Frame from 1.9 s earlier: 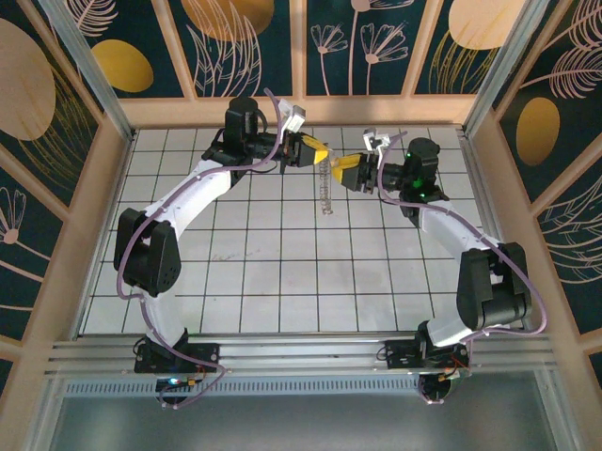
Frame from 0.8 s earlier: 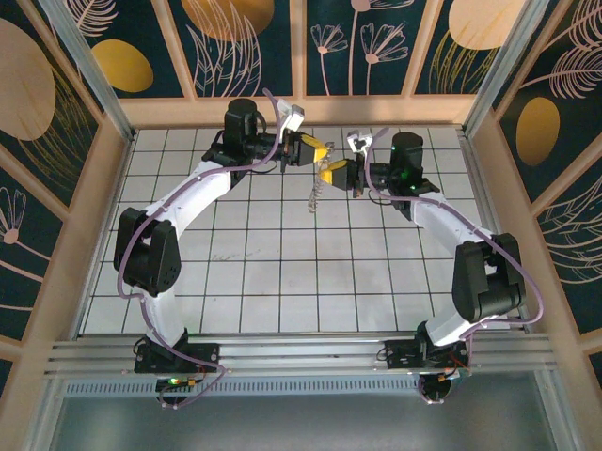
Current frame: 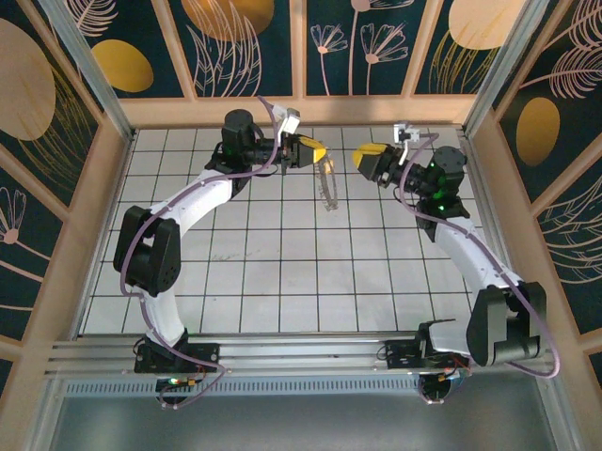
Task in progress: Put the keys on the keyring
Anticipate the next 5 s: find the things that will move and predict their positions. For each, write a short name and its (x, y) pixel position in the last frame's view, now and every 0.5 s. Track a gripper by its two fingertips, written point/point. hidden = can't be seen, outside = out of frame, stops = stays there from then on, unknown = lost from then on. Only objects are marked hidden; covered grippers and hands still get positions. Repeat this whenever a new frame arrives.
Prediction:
large metal keyring holder: (326, 179) (324, 175) (323, 174) (322, 173) (322, 173) stops
robot's left gripper: (323, 150)/(323, 150) (322, 145)/(322, 145) (322, 145)/(322, 145) (321, 145)/(321, 146) (321, 145)/(321, 146) (318, 143)/(318, 143) (302, 119)/(303, 127) (307, 124)/(306, 132) (310, 133)/(309, 139) (316, 139)/(315, 144) (317, 138)/(317, 143)
robot's right gripper: (354, 153)/(359, 149) (336, 146)/(339, 143) (330, 146)/(333, 144) (330, 142)/(330, 141) (327, 144)/(328, 143) (326, 141)/(326, 141) (331, 127)/(331, 127) (327, 132)/(327, 132) (325, 137)/(325, 137) stops

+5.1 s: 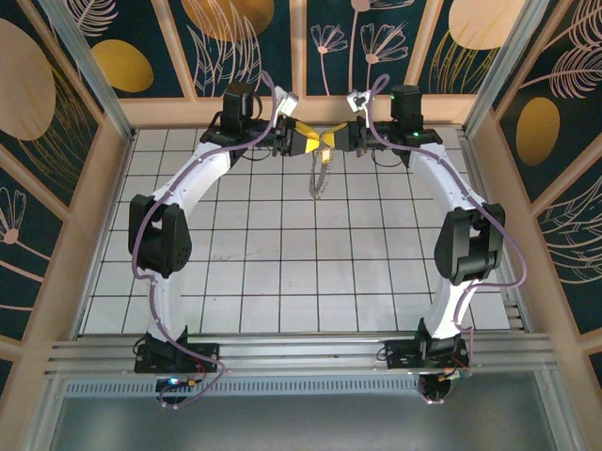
robot's left gripper: (317, 137)/(317, 143) (315, 134)/(315, 140) (305, 131)/(306, 137) (313, 135)/(313, 140) (313, 136)/(313, 142) (313, 139)/(313, 145) (317, 139)/(316, 144) (317, 139)/(317, 144) (315, 140)/(315, 141) stops
robot's right gripper: (323, 138)/(323, 138) (324, 137)/(324, 137) (324, 138)/(324, 138) (321, 140)/(321, 140) (320, 140)/(320, 140) (320, 137)/(320, 137) (319, 138)/(319, 138) (319, 138)/(319, 138) (319, 138)/(319, 138) (328, 135)/(329, 130) (334, 150)/(335, 144)

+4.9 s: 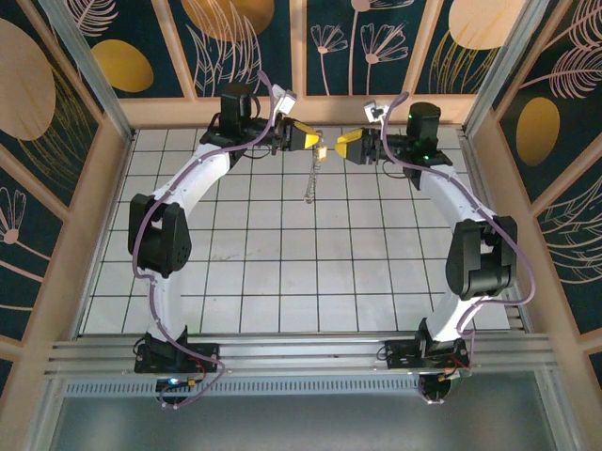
robot's right gripper: (336, 146)/(338, 141) (326, 152)/(327, 145) (319, 155)/(320, 150) (320, 157)/(320, 157) (319, 158)/(319, 158) (311, 156)/(311, 156) (312, 164)/(316, 161) (341, 153)/(347, 150) (330, 130)/(333, 130) (320, 124)/(322, 124) (316, 122)/(317, 122)

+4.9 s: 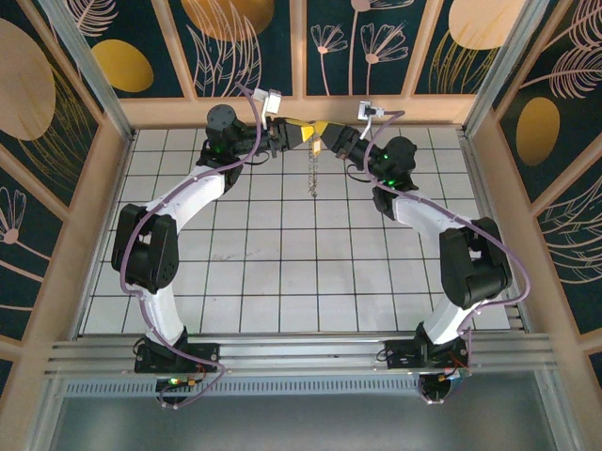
robot's left gripper: (311, 128)/(311, 128) (311, 128)/(311, 128) (311, 129)/(311, 129) (312, 131)/(312, 131) (311, 130)/(311, 130) (311, 130)/(311, 130) (311, 130)/(311, 130) (310, 129)/(310, 130) (309, 127)/(310, 129) (305, 113)/(307, 118) (307, 123)/(309, 128)

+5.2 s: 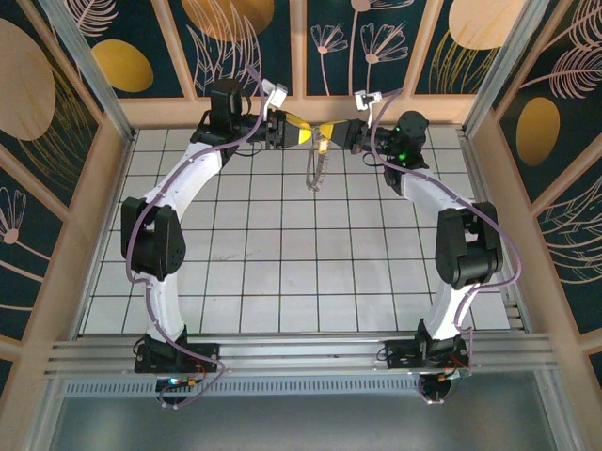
large metal keyring holder: (317, 159) (312, 163) (308, 165) (309, 163) (311, 164) (307, 166) (320, 169) (320, 170) (316, 170) (313, 166) (310, 161)
robot's left gripper: (308, 128)/(309, 133) (308, 129)/(309, 134) (309, 129)/(309, 134) (309, 130)/(309, 134) (309, 132)/(309, 133) (310, 133)/(310, 134) (316, 138)/(316, 138) (316, 139)/(316, 139) (316, 137)/(316, 138) (315, 134)/(315, 134) (312, 133)/(312, 133)
robot's right gripper: (321, 127)/(321, 127) (319, 129)/(319, 129) (316, 129)/(316, 129) (315, 130)/(315, 130) (315, 130)/(315, 130) (314, 131)/(314, 131) (334, 130)/(336, 127) (326, 151)/(329, 146) (322, 155)/(322, 151) (319, 156)/(319, 156) (311, 155)/(311, 155)

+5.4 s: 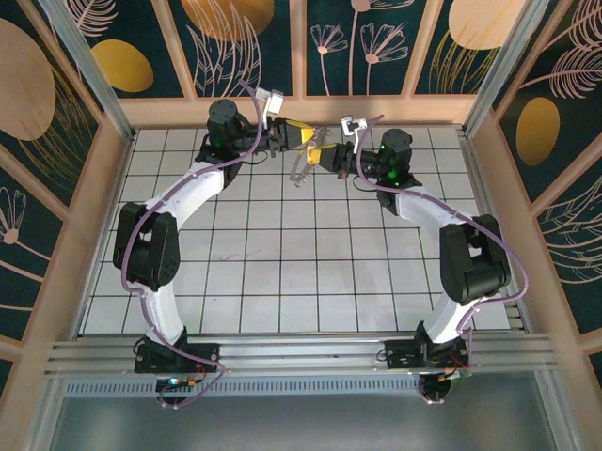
large metal keyring holder: (308, 157) (309, 162) (308, 158) (308, 164) (309, 171) (309, 173) (311, 171) (308, 169) (313, 168) (307, 163) (295, 169)
key with yellow tag: (313, 152) (315, 150) (315, 148) (314, 148) (317, 145) (316, 146) (315, 148) (316, 143) (317, 139) (311, 135) (306, 166)
robot's left gripper: (311, 131)/(311, 131) (310, 130)/(310, 130) (309, 133)/(309, 133) (307, 136)/(307, 137) (306, 140)/(306, 140) (306, 140)/(306, 140) (306, 140)/(306, 140) (306, 139)/(307, 139) (304, 133)/(307, 137) (272, 122)/(279, 126) (259, 122)/(267, 126)
robot's right gripper: (311, 152)/(311, 152) (315, 151)/(315, 151) (314, 151)/(314, 151) (313, 147)/(313, 147) (318, 144)/(318, 143) (318, 145)/(318, 145) (313, 149)/(313, 149) (317, 140)/(317, 140) (317, 137)/(317, 137) (313, 138)/(313, 138) (304, 152)/(304, 152)

